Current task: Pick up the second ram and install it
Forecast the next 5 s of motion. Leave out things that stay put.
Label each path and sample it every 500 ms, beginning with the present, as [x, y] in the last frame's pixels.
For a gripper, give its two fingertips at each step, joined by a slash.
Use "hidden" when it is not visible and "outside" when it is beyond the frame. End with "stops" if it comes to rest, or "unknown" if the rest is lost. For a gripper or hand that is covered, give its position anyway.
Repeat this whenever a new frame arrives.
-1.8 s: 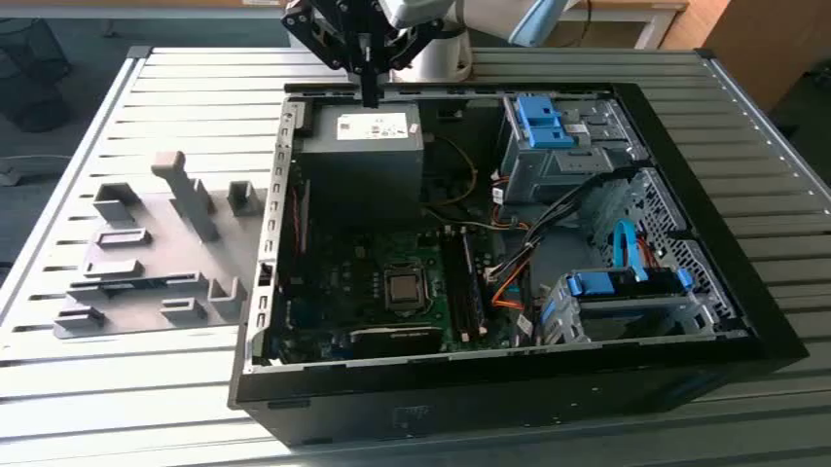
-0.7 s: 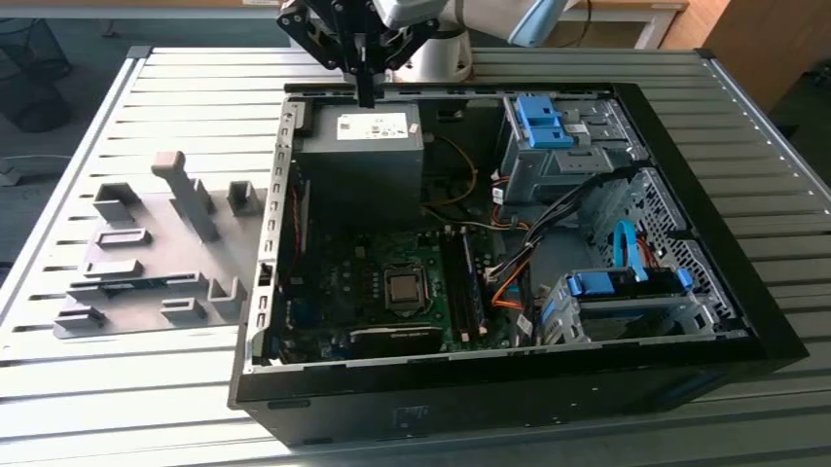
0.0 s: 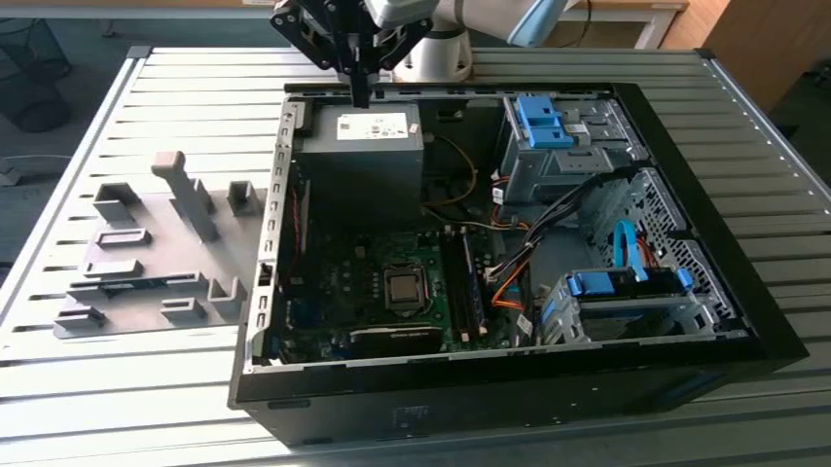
gripper: [362, 112]/[361, 112] [357, 112]/[357, 112] [353, 112]/[352, 112] [349, 112]/[349, 112] [345, 112]/[345, 112] [342, 112]/[342, 112] [339, 112]/[338, 112] [336, 112]/[335, 112] [333, 113]/[332, 113] [329, 113]/[329, 113] [326, 113]/[326, 113]

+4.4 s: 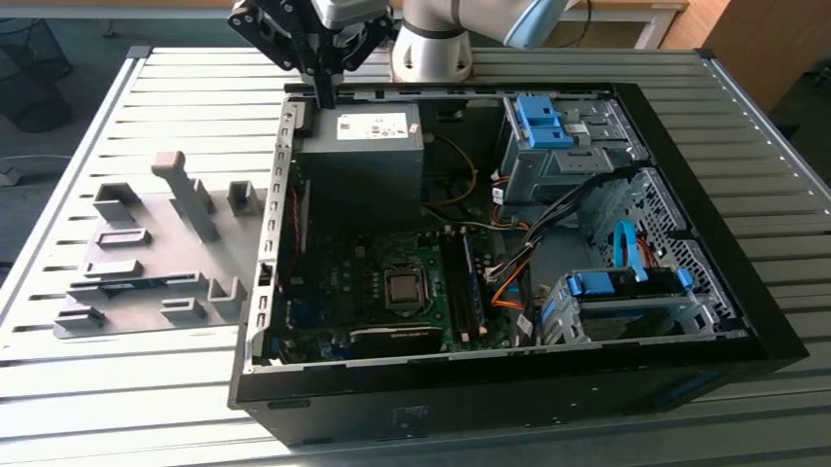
gripper: [330, 113]/[329, 113] [327, 113]/[326, 113] [323, 113]/[323, 113] [320, 113]/[319, 113] [316, 113]/[316, 113] [313, 113]/[312, 113] [309, 114]/[308, 114] [305, 114]/[305, 114] [302, 114]/[301, 114] [298, 114]/[297, 114] [295, 114]/[294, 114]

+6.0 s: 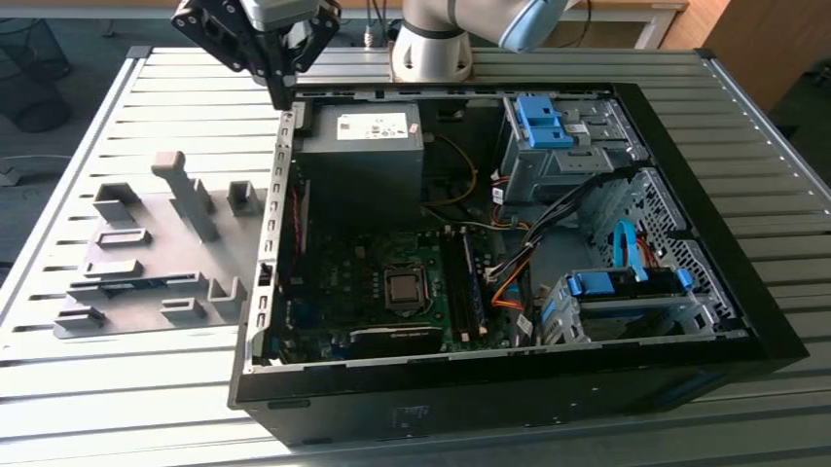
gripper: [287, 115]/[286, 115] [283, 115]/[282, 115] [278, 115]/[277, 115] [274, 115]/[273, 115] [270, 115]/[269, 115] [266, 115]/[265, 115] [261, 116]/[261, 116] [257, 116]/[256, 116] [253, 116]/[252, 116] [249, 116]/[248, 116] [245, 116]/[244, 116]

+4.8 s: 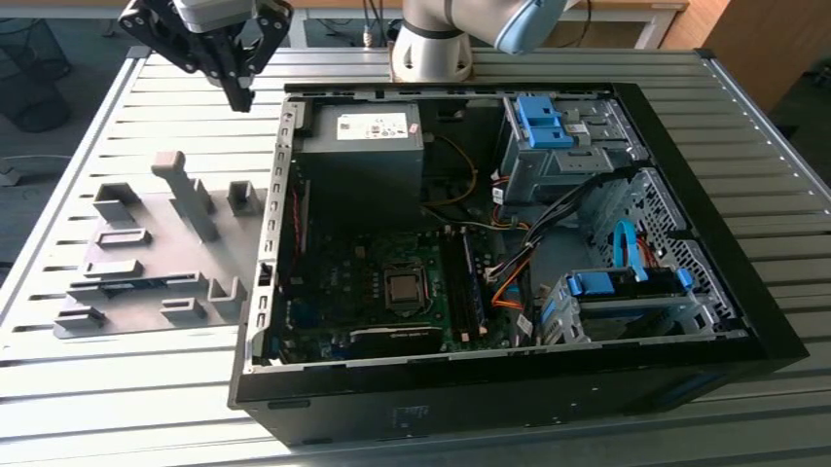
gripper: [246, 116]/[246, 116] [242, 116]/[242, 116] [238, 117]/[237, 117] [234, 117]/[233, 117] [230, 117]/[229, 117] [221, 117]/[221, 117] [207, 118]/[206, 118] [192, 118]/[191, 118] [180, 118]/[179, 118] [169, 119]/[168, 119] [158, 119]/[158, 119]

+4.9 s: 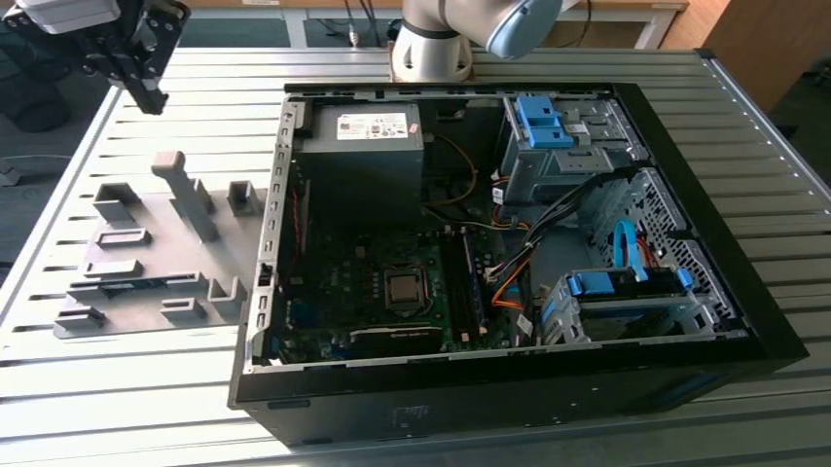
gripper: [160, 119]/[160, 119] [150, 119]/[149, 119] [134, 121]/[133, 121] [117, 129]/[116, 129] [100, 141]/[99, 141] [85, 148]/[84, 148] [71, 154]/[70, 154] [57, 161]/[56, 161] stops

